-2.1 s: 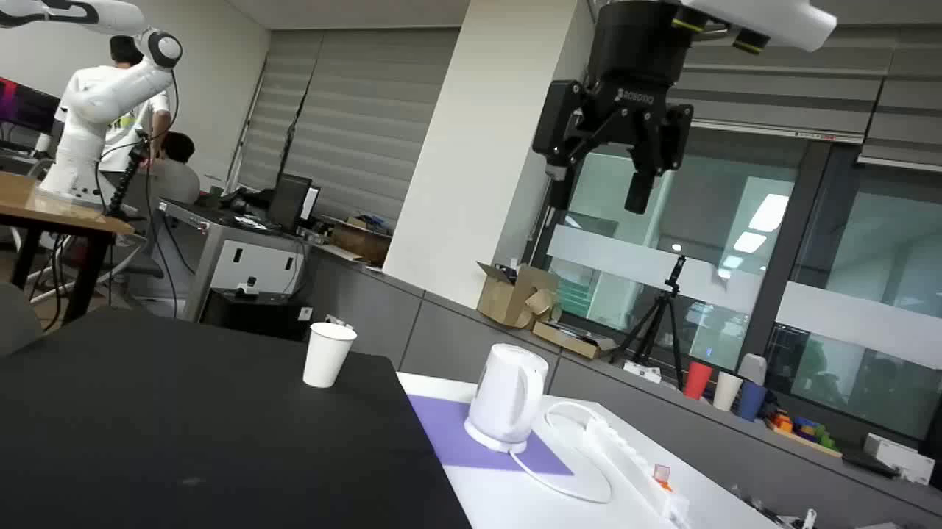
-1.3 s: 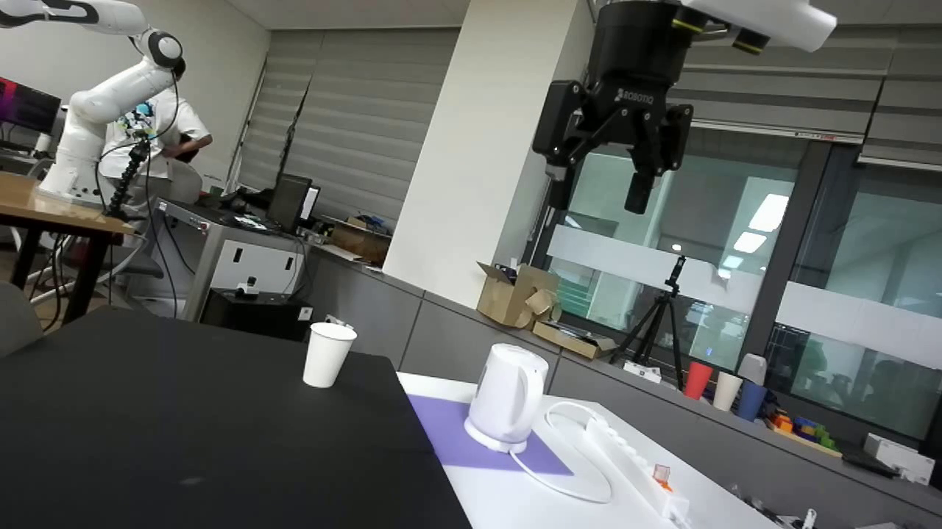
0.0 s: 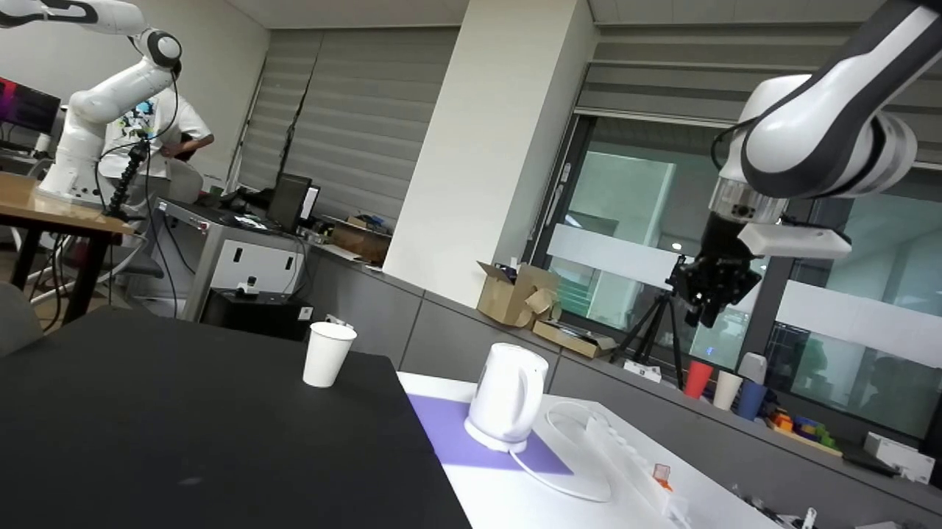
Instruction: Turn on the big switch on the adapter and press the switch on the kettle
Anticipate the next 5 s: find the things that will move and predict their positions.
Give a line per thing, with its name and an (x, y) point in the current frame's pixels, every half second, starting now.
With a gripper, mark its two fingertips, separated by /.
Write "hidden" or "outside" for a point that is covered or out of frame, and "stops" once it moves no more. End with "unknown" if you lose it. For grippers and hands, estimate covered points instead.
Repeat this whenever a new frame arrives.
gripper: (704, 323)/(690, 323) (692, 352)/(692, 352) (691, 352)/(691, 352) (692, 375)/(692, 375) (689, 440)/(689, 440) (687, 466)/(687, 466) (684, 475)/(684, 475) (680, 481)/(680, 481) (679, 486)/(679, 486) (675, 485)/(675, 485) (670, 483)/(669, 483)

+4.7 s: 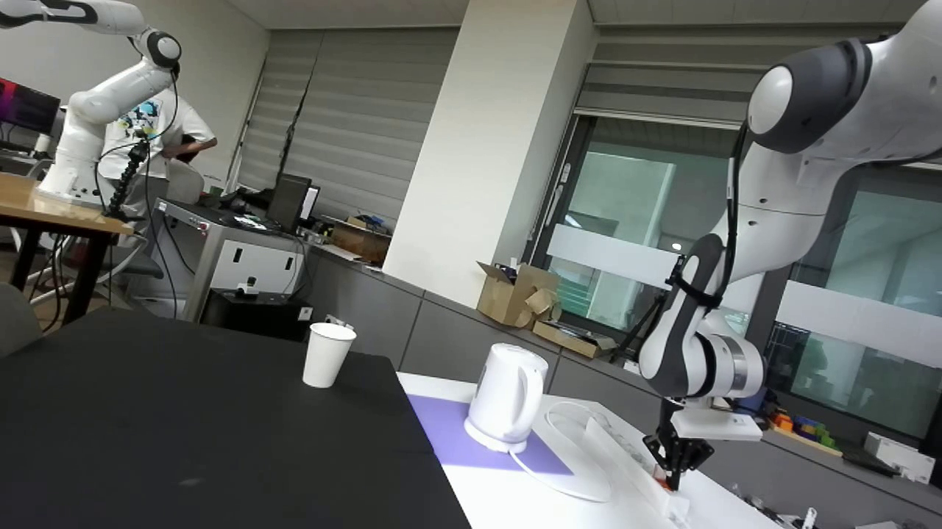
white power strip: (636, 472) (636, 472) (637, 472) (642, 474) (662, 482) (669, 485) (665, 484) (658, 481) stops
gripper: (673, 485)/(672, 485) (669, 483)/(668, 483) (669, 485)/(669, 485) (677, 489)/(677, 489) (717, 507)/(716, 507) (724, 513)/(724, 512) (707, 499)/(707, 499) (652, 424)/(652, 424) (607, 395)/(606, 395) (567, 386)/(567, 386) (543, 383)/(543, 383)

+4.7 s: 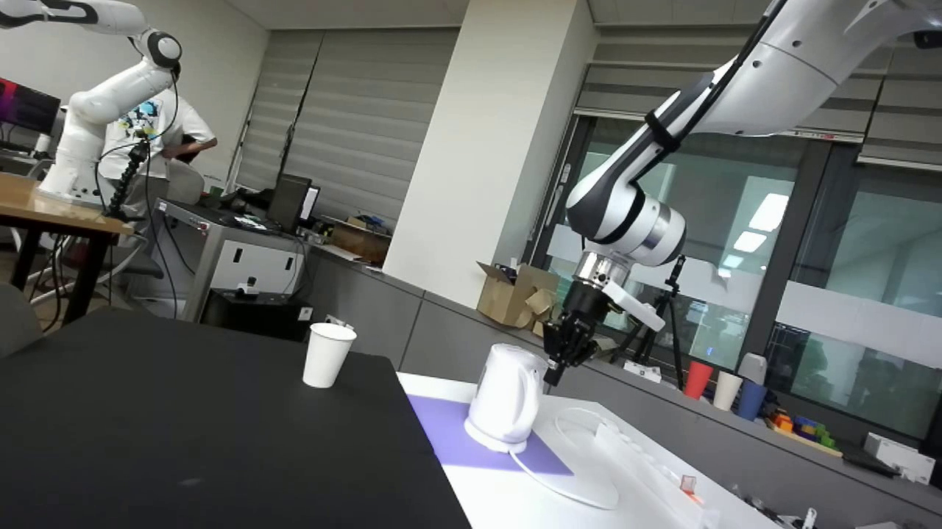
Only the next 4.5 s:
gripper: (551, 384)/(551, 384) (543, 381)/(542, 381) (551, 385)/(550, 385) (549, 383)/(549, 383) (546, 378)/(545, 378) (535, 374)/(535, 374) (524, 363)/(524, 362) (518, 353)/(518, 353) (536, 349)/(535, 349) (557, 346)/(556, 346)

